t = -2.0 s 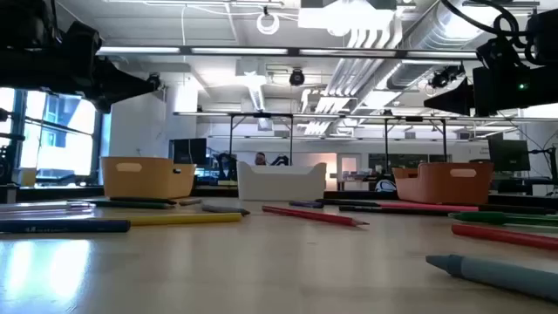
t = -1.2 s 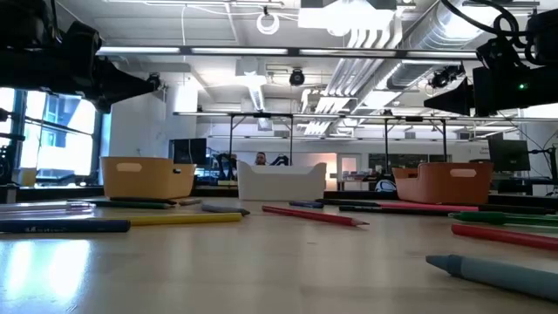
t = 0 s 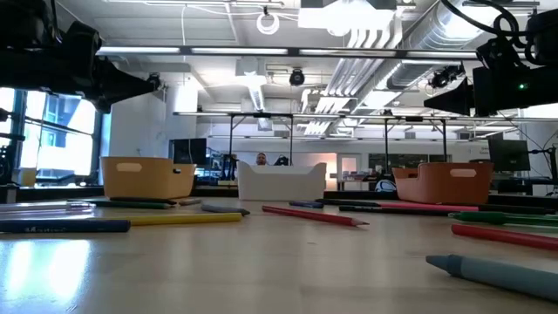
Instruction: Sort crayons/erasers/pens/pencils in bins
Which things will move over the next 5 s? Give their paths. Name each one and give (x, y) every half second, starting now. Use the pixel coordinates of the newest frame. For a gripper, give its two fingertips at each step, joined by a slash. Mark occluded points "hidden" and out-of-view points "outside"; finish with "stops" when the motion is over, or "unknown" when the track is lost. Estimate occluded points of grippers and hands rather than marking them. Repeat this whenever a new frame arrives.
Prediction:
black pen: (511, 209) (511, 209) (511, 209) (511, 209) (511, 209) (511, 209) (511, 209) (511, 209) (511, 209) (511, 209) (495, 192)
robot's right gripper: (425, 106)/(425, 106) (425, 106)/(425, 106) (426, 66)/(426, 66) (420, 83)/(420, 83) (420, 103)/(420, 103) (409, 101)/(409, 101) (448, 144)/(451, 145) (447, 183)/(451, 184) (456, 191)/(464, 192) (480, 206)/(486, 203) (485, 215)/(489, 214)

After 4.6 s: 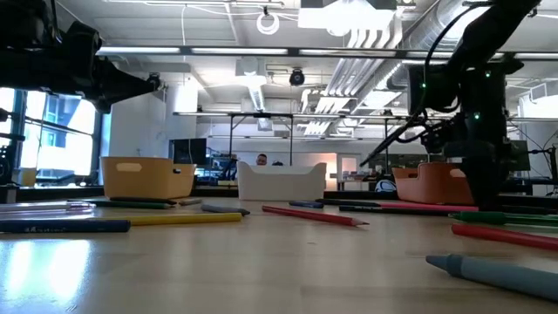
black pen: (511, 209) (491, 188) (472, 166) (451, 147) (426, 141) hidden hidden hidden hidden hidden hidden
robot's left gripper: (151, 87)/(151, 87) (151, 87)/(151, 87) (151, 87)/(151, 87) (151, 87)/(151, 87) (151, 87)/(151, 87) (151, 86)/(151, 86) (151, 85)/(151, 85) (150, 83)/(150, 83) (156, 106)/(156, 106) (170, 99)/(170, 99) (192, 110)/(192, 110)
robot's right gripper: (484, 210)/(490, 207) (486, 215)/(488, 215) (473, 196)/(474, 196) (431, 139)/(432, 139) (420, 143)/(421, 143) (433, 183)/(434, 183) (434, 193)/(436, 192) (429, 177)/(434, 174) (381, 109)/(382, 109) (363, 93)/(363, 93) (359, 79)/(359, 79)

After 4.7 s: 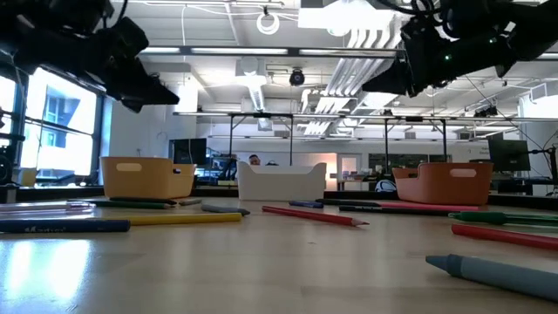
gray-blue crayon: (225, 209) (225, 209) (225, 209) (225, 209) (225, 209) (211, 209) (199, 175) (186, 136) hidden hidden hidden
robot's left gripper: (178, 101)/(178, 101) (204, 115)/(204, 115) (232, 155)/(232, 155) (245, 191)/(238, 193) (237, 212)/(228, 217) (219, 217)/(217, 218) (204, 180)/(203, 181) (192, 119)/(192, 119) (171, 152)/(172, 152) (160, 179)/(161, 180) (155, 181)/(158, 183)

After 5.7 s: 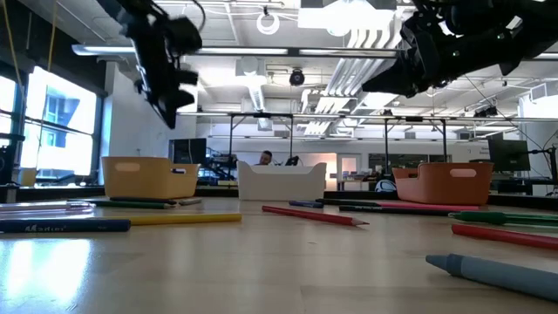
pink pencil: (425, 207) (425, 207) (425, 207) (425, 207) (425, 207) (425, 207) (416, 194) (387, 154) (317, 137) (278, 160) hidden
robot's left gripper: (166, 122)/(168, 123) (195, 85)/(195, 85) (195, 60)/(195, 60) (193, 65)/(193, 65) stops
robot's right gripper: (362, 89)/(362, 89) (366, 100)/(366, 100) (372, 114)/(373, 114) (392, 155)/(395, 157) (391, 193)/(394, 192) (391, 210)/(393, 209) (396, 202)/(396, 202) (356, 148)/(357, 148) (297, 125)/(298, 125) (263, 151)/(264, 151) (266, 166)/(266, 166)

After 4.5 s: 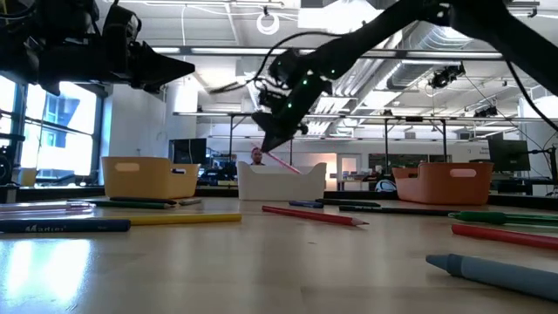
robot's left gripper: (193, 67)/(193, 67) (193, 67)/(193, 67) (194, 69)/(194, 69) (194, 69)/(194, 69) (194, 77)/(194, 77) (194, 79)/(194, 79) (202, 51)/(202, 51) (200, 59)/(200, 59) (202, 58)/(202, 58) (203, 56)/(203, 56) (200, 47)/(200, 47)
robot's right gripper: (263, 151)/(264, 151) (266, 166)/(266, 166) (267, 168)/(267, 168) (266, 169)/(270, 169) (262, 133)/(262, 133) (297, 96)/(297, 96) (346, 70)/(346, 70) (346, 86)/(346, 86) (349, 95)/(349, 95) (329, 68)/(329, 68) (351, 99)/(351, 99)

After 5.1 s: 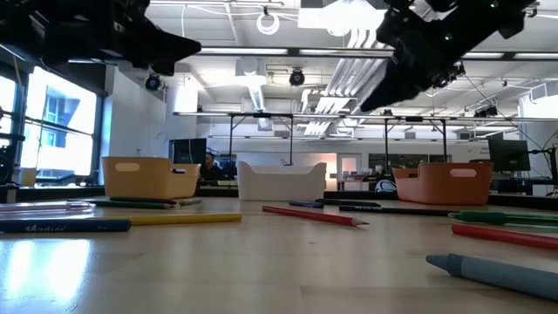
green pen: (509, 219) (509, 219) (509, 219) (509, 219) (499, 208) (424, 137) (405, 132) hidden hidden hidden hidden
robot's left gripper: (200, 47)/(200, 47) (198, 53)/(198, 53) (197, 50)/(197, 50) (196, 52)/(196, 52) (196, 54)/(196, 54) (196, 54)/(196, 54) (196, 54)/(196, 54) (195, 62)/(195, 62) (194, 65)/(194, 65) (190, 81)/(190, 81) (192, 93)/(192, 93)
robot's right gripper: (363, 111)/(363, 111) (435, 138)/(432, 142) (523, 193)/(516, 195) (522, 221)/(515, 216) (510, 221)/(510, 221) (404, 126)/(404, 126) (391, 128)/(391, 128) (423, 166)/(423, 166) (423, 185)/(423, 184) (417, 180)/(423, 179) (400, 150)/(401, 150)

